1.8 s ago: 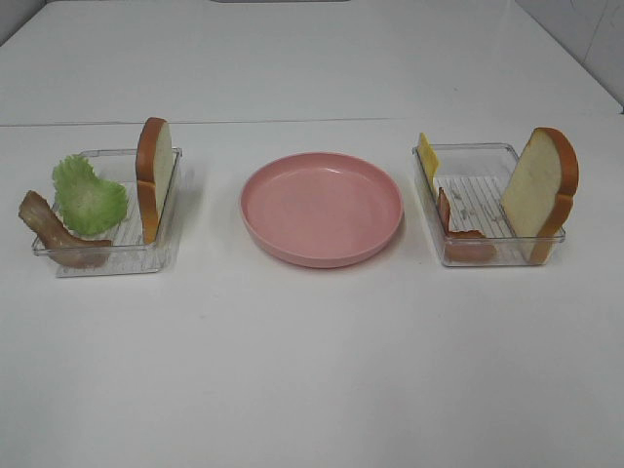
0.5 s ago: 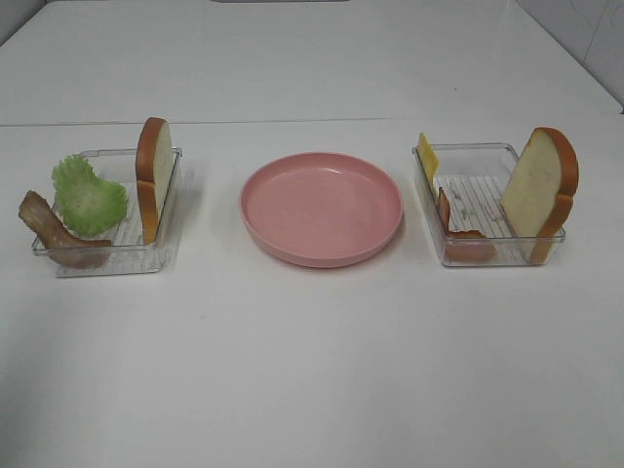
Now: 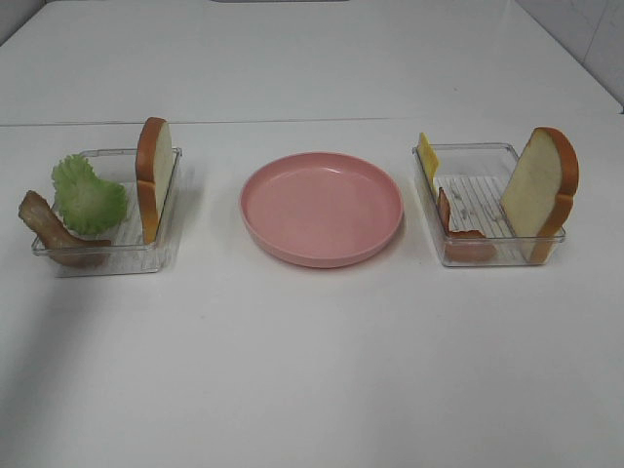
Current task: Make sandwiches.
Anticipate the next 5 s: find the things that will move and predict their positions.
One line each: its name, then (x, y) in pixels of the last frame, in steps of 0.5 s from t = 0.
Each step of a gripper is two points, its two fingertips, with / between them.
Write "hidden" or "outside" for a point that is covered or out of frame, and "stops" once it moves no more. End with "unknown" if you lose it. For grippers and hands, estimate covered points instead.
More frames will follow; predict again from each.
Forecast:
white bread slice: (153, 180) (153, 180) (153, 181) (153, 182) (153, 183) (146, 159) (138, 135) (195, 77) (317, 156) (344, 182) (341, 194)
left gripper: outside (44, 98)/(140, 107) (77, 122)/(151, 130) (110, 146)/(162, 153) (142, 170)/(174, 176) (129, 139)/(162, 148) (117, 109)/(151, 120) (166, 49)/(202, 57) (284, 139)/(321, 138) (311, 168)/(347, 165) (301, 187)/(352, 177)

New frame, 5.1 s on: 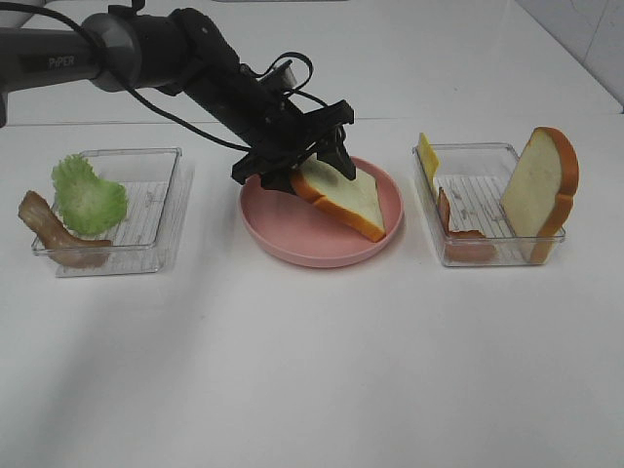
white bread slice: (338, 198) (323, 209) stops
green lettuce leaf: (89, 196) (89, 196) (89, 196) (89, 196) (89, 196) (89, 196) (89, 196) (89, 196) (89, 196) (75, 173) (91, 102)
left gripper: (295, 193)/(353, 179) (240, 168)/(296, 158) (133, 99)/(216, 110) (81, 119)/(162, 125) (29, 139)/(108, 139) (15, 174)/(89, 174) (24, 183)/(89, 183) (44, 183)/(73, 183) (59, 182)/(66, 182) (52, 151)/(59, 151) (70, 82)/(77, 82)

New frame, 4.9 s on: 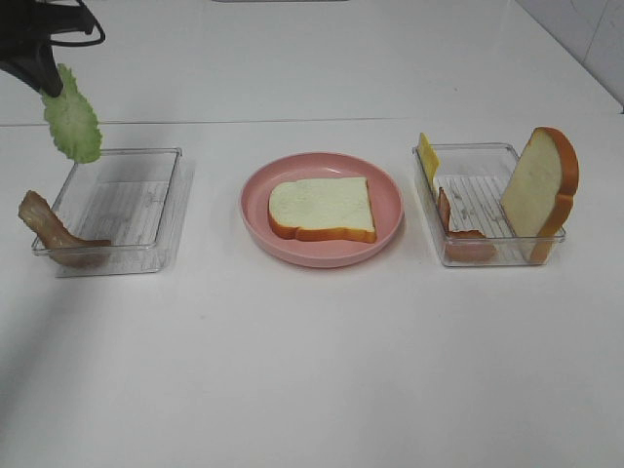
green lettuce leaf: (71, 115) (170, 49) (276, 111) (360, 168) (351, 199) (331, 199) stops
left gripper: (50, 97)/(58, 97) (149, 26)/(157, 24) (260, 91)/(267, 89) (346, 152)/(354, 149) (327, 185)/(333, 183) (302, 189)/(309, 187) (250, 147)/(320, 162) (211, 97)/(291, 113) (40, 89)/(137, 94) (15, 166)/(91, 173) (0, 215)/(70, 223)

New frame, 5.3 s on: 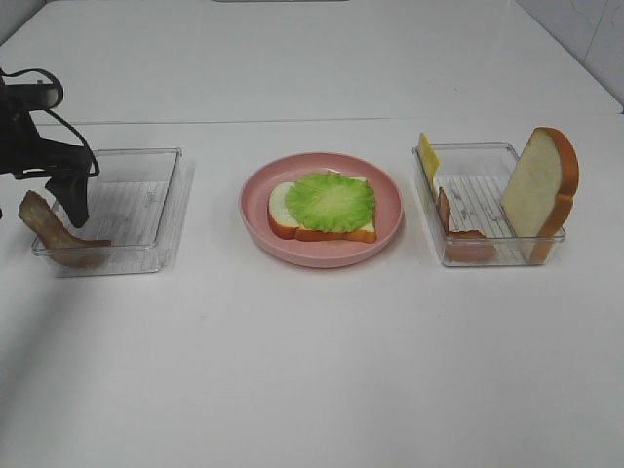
brown bacon strip: (59, 235) (59, 235) (59, 235) (60, 226) (76, 122) (207, 60) (339, 115) (377, 172) (357, 186) (338, 189) (329, 193)
left gripper: (0, 219)/(79, 227) (19, 227)/(54, 227) (31, 228)/(46, 227) (31, 214)/(41, 214) (56, 110)/(64, 107) (193, 44)/(201, 41) (329, 104)/(338, 100) (372, 165)/(381, 161) (341, 180)/(350, 177) (310, 183)/(319, 181) (283, 170)/(323, 179)

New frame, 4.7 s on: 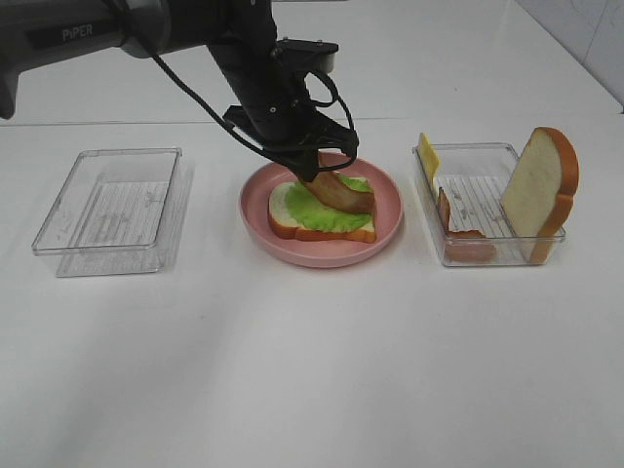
brown bacon strip: (334, 188) (325, 196) stops
left gripper: (304, 182)/(313, 180) (268, 161)/(330, 179) (166, 114)/(245, 129) (57, 76)/(127, 86) (0, 66)/(50, 76) outside outside outside outside outside outside

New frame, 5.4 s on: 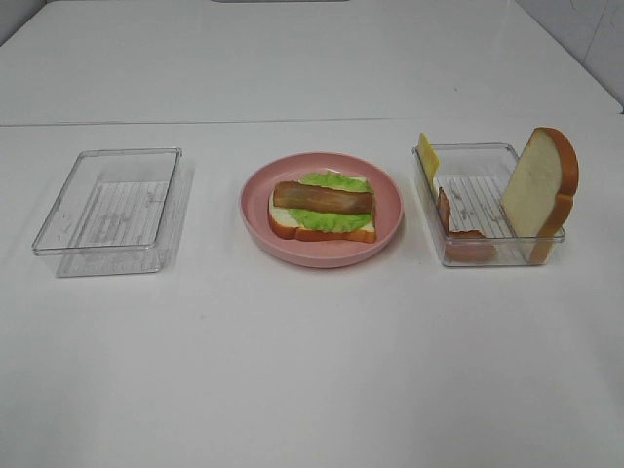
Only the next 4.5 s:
reddish bacon strip: (460, 232) (460, 232) (460, 232) (460, 232) (460, 232) (460, 232) (460, 232) (458, 223) (421, 160) (328, 123)
right gripper: outside (538, 154)/(602, 162) (438, 180)/(515, 184) (413, 213)/(481, 212) (415, 223)/(472, 221) (422, 222)/(465, 219) (434, 221)/(453, 219) (441, 209)/(448, 207) (418, 139)/(424, 142) (333, 101)/(339, 106)

